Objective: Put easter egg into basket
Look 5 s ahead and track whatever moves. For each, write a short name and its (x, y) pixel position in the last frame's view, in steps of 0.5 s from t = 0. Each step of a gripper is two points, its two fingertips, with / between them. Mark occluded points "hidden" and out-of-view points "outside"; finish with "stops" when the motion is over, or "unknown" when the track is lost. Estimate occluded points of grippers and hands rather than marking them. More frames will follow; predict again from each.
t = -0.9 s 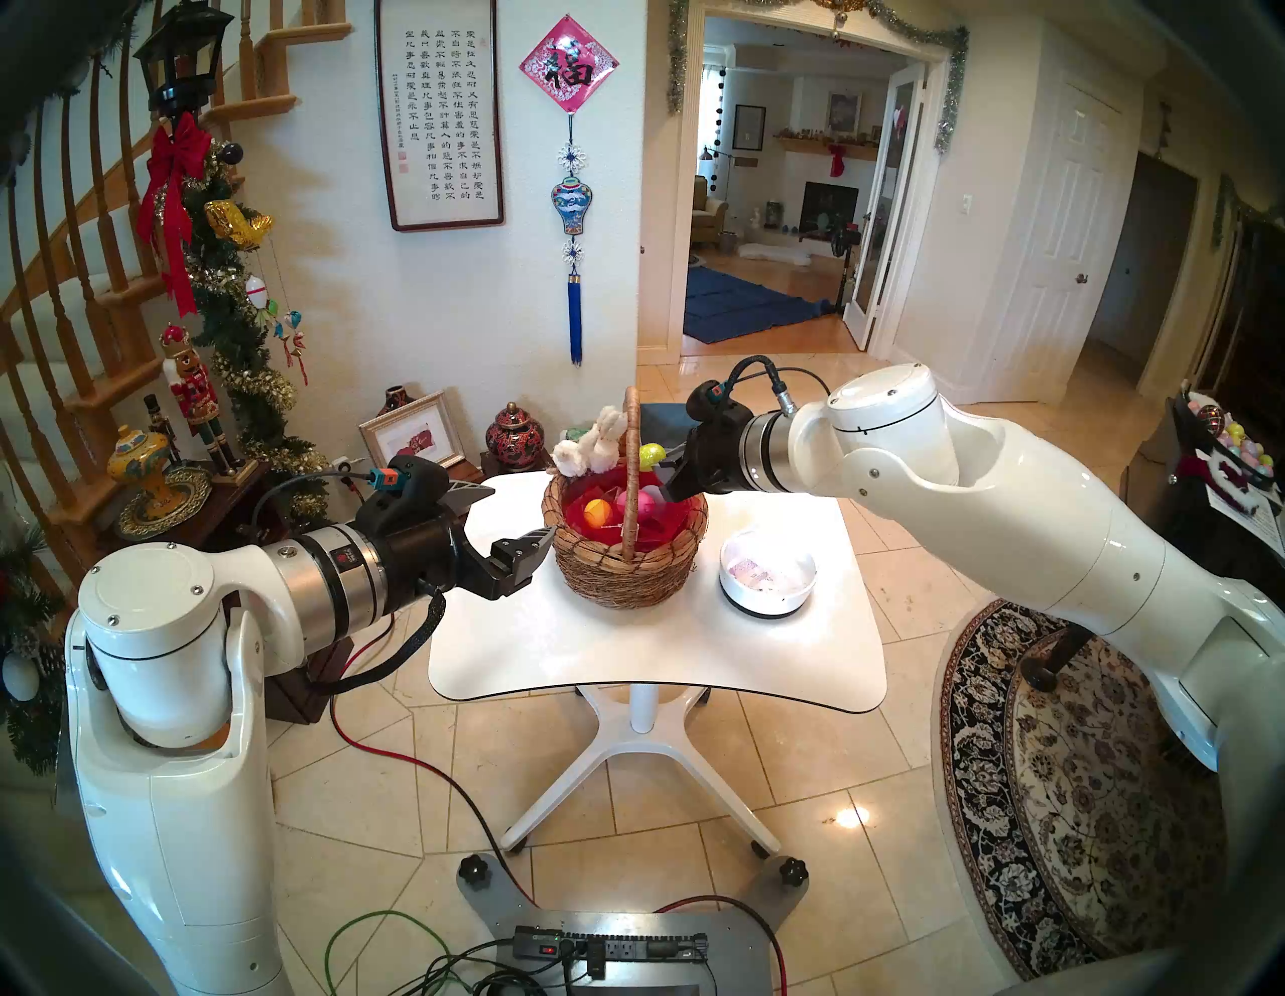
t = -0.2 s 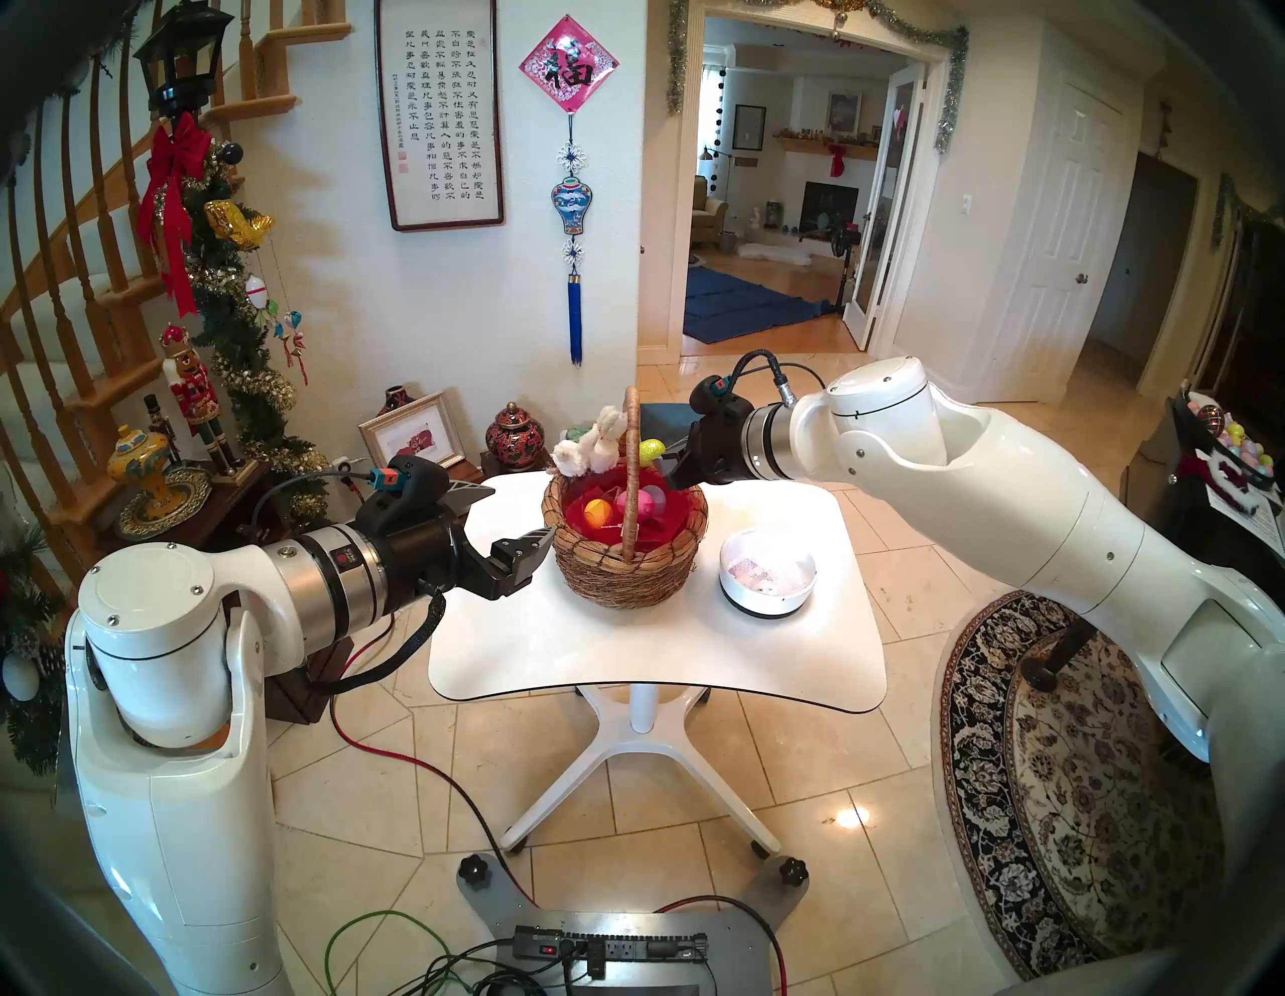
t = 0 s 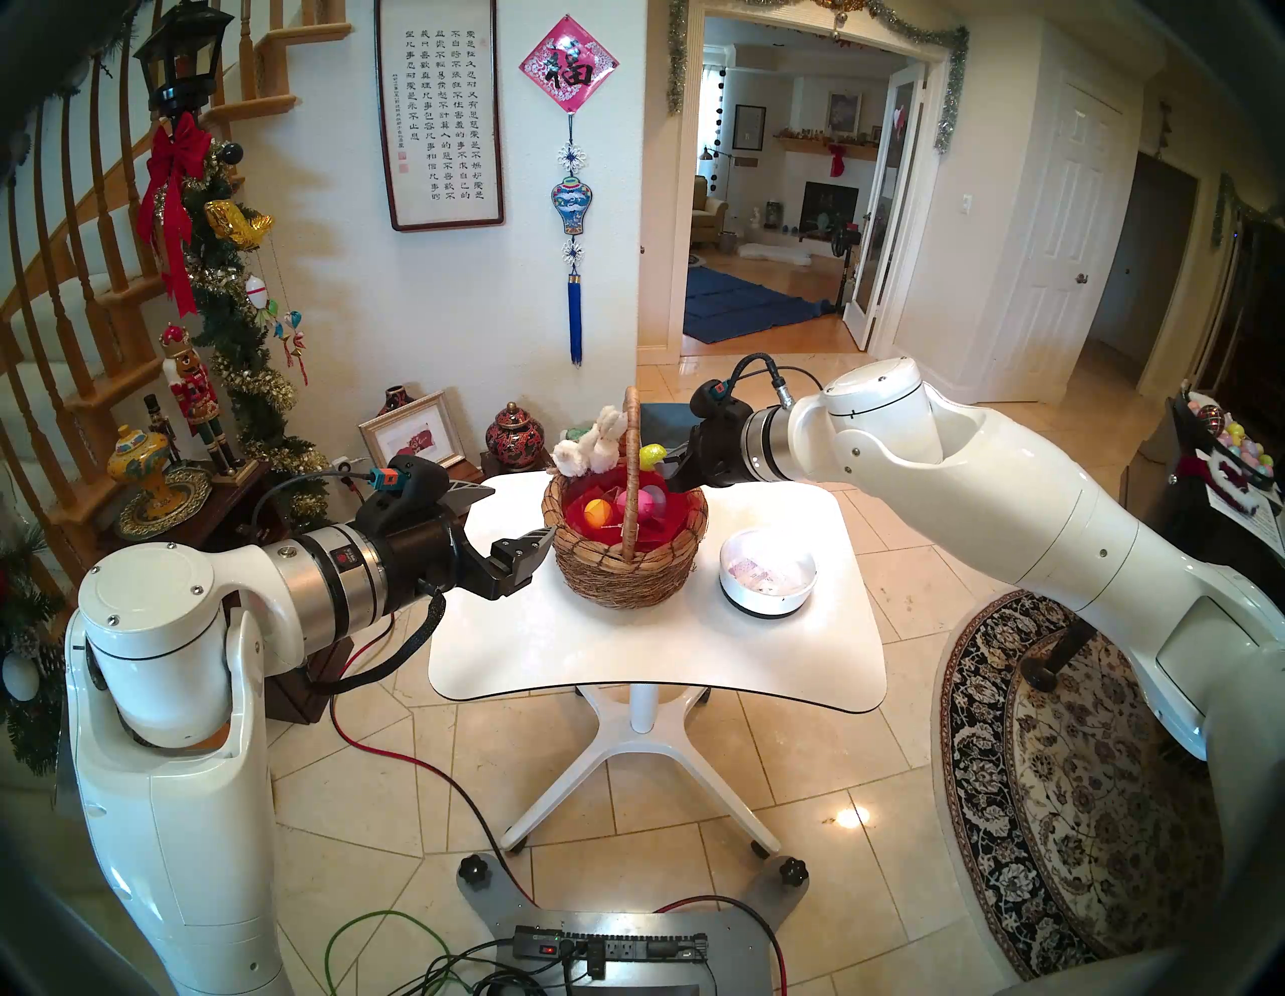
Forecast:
yellow-green easter egg: (653, 456) (653, 470) (653, 479) (653, 482) stops
robot's right gripper: (689, 452)/(673, 463) (690, 468)/(675, 480) (690, 475)/(674, 486) (687, 481)/(672, 493) (690, 480)/(669, 496) (690, 479)/(669, 495) (694, 475)/(672, 492) (706, 463)/(682, 481) (738, 450)/(712, 467) (762, 477)/(730, 501) (784, 519)/(743, 557)

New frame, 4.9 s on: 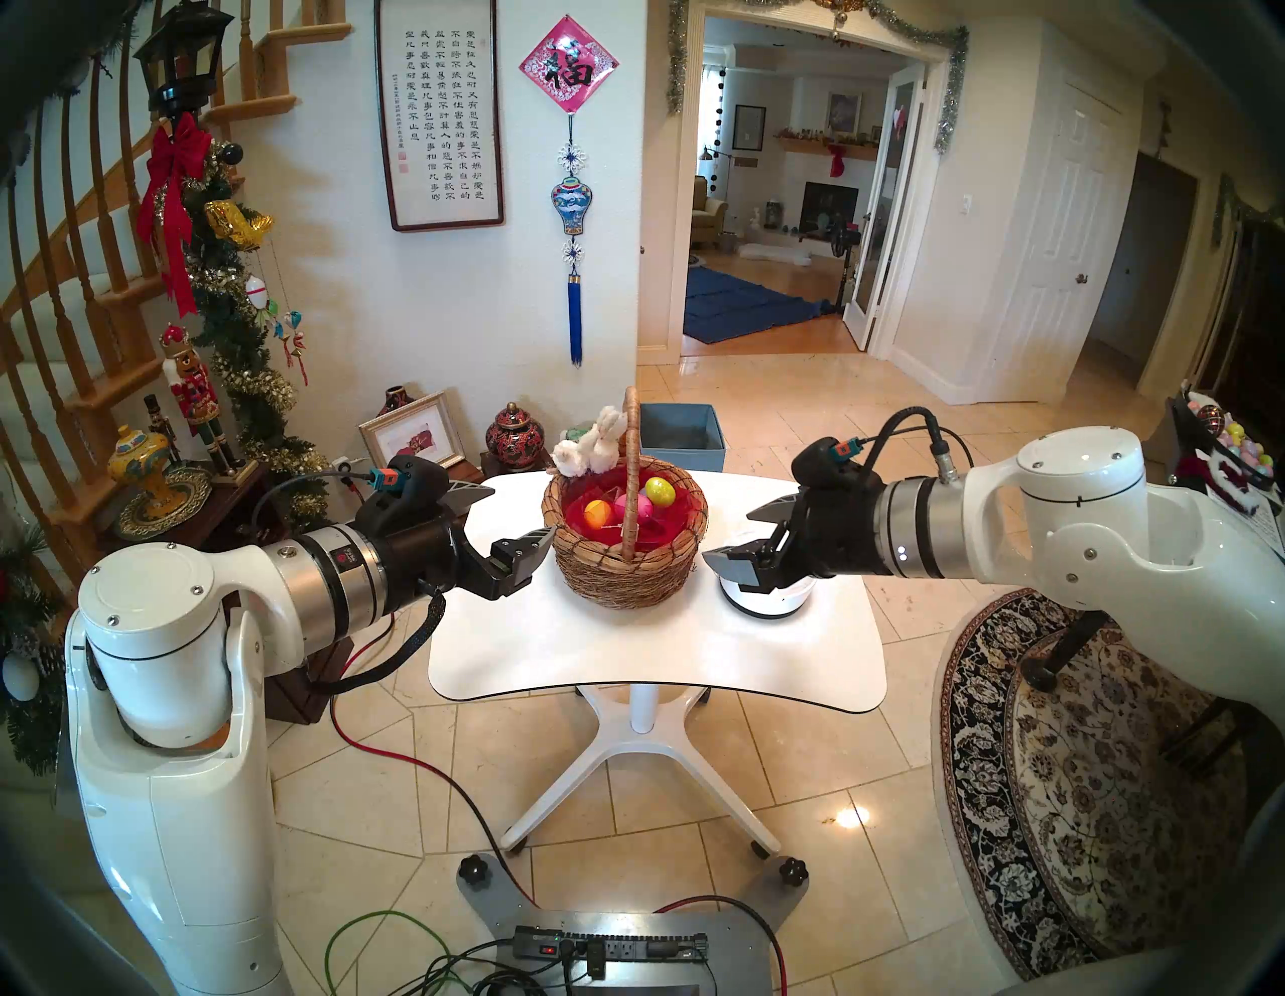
robot's right gripper: (778, 515)/(737, 552) (808, 535)/(767, 570) (821, 563)/(781, 596) (818, 567)/(782, 601) (820, 544)/(790, 583) (830, 545)/(813, 595) (855, 554)/(847, 611) (856, 550)/(843, 598) stops

